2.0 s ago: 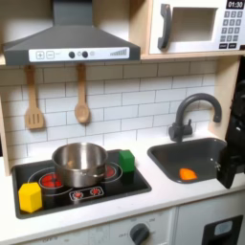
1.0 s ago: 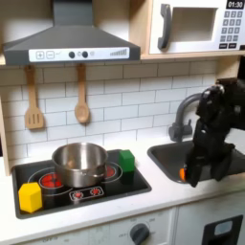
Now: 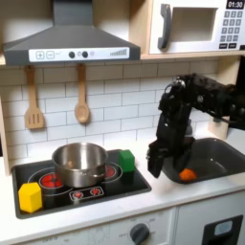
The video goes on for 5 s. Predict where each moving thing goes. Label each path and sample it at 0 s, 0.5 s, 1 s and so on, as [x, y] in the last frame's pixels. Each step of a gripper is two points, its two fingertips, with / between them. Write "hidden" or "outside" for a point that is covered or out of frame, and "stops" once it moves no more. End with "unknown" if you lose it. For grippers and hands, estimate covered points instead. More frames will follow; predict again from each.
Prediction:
gripper: [157, 174]/[176, 169] [147, 168]/[166, 162] [138, 163]/[155, 158] [128, 159]/[145, 154] [122, 153]/[140, 148] [121, 150]/[138, 146] [120, 151]/[137, 148] [119, 154]/[136, 151] [121, 156]/[137, 153] [121, 163]/[137, 159] [119, 166]/[135, 163]

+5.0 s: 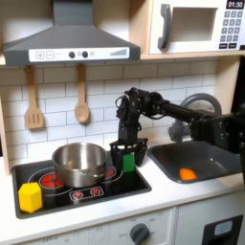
green block: [127, 161] [129, 161] [130, 160] [130, 155] [127, 145] [122, 137] [110, 137] [97, 136] [88, 137] [73, 161] [70, 166]
gripper: [119, 166]/[135, 163] [123, 165]/[131, 163] [123, 165]/[131, 163] [123, 158]/[131, 156] [120, 147]/[129, 145] [114, 139]/[123, 138] [101, 132]/[110, 130] [88, 135]/[96, 133] [79, 140]/[88, 138] [74, 146]/[90, 141] [73, 148]/[90, 143]

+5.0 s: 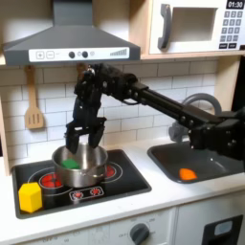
green block: [70, 166] [70, 166] [70, 166] [70, 166] [70, 166] [70, 166] [70, 166] [71, 166] [71, 166] [76, 168] [84, 167]
steel pot: [80, 165] [80, 165] [80, 165] [80, 165] [80, 165] [80, 165] [80, 165] [80, 165] [81, 165] [86, 166] [94, 166]
gripper: [73, 148]/[90, 143] [70, 155]/[86, 149] [72, 156]/[88, 150] [85, 152]/[102, 147] [88, 150]/[107, 146] [95, 147]/[113, 144] [100, 152]/[118, 149] [99, 161]/[117, 158] [104, 162]/[111, 161] [109, 162]/[109, 162] [118, 162]/[118, 162]

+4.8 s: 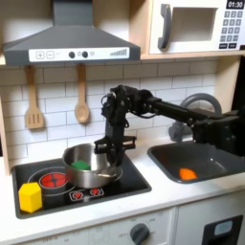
green block: [81, 167] [90, 167] [96, 166] [100, 165] [102, 164] stops
steel pot: [90, 166] [100, 165] [105, 165] [110, 164] [112, 163] stops
gripper: [114, 162]/[114, 162] [123, 163]/[124, 163] [129, 163]/[129, 162] [134, 162]/[134, 162] [136, 161]/[136, 161] [131, 157]/[142, 155] [129, 143]/[147, 141] [138, 136]/[156, 135] [153, 136]/[171, 136] [165, 146]/[183, 145] [174, 154]/[192, 152]

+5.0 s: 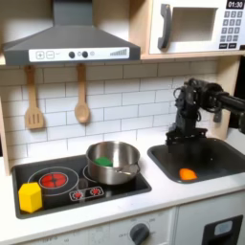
orange toy carrot: [190, 178] [190, 178] [190, 178] [190, 178] [190, 178] [192, 179] [190, 179] [190, 173] [190, 167] [191, 161] [184, 155]
gripper: [174, 154]/[192, 152] [184, 162]/[201, 159] [188, 164]/[204, 160] [187, 172]/[202, 168] [185, 176]/[200, 172] [182, 177]/[197, 174] [178, 179]/[189, 176] [177, 179]/[187, 177] [178, 174]/[188, 172] [178, 161]/[188, 159] [173, 153]/[184, 150]

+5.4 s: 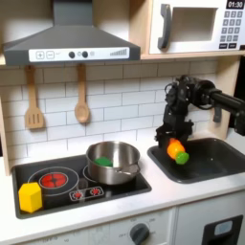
orange toy carrot: [177, 151] [166, 145] [155, 139] [142, 134] [126, 136] [123, 142] [119, 156] [117, 162] stops
gripper: [165, 149]/[176, 146] [153, 143]/[164, 140] [143, 137]/[154, 133] [131, 132]/[142, 128] [114, 133]/[125, 129] [109, 138]/[120, 135] [108, 146]/[123, 141] [107, 145]/[123, 141] [106, 147]/[121, 142] [105, 148]/[120, 143] [104, 153]/[119, 148]

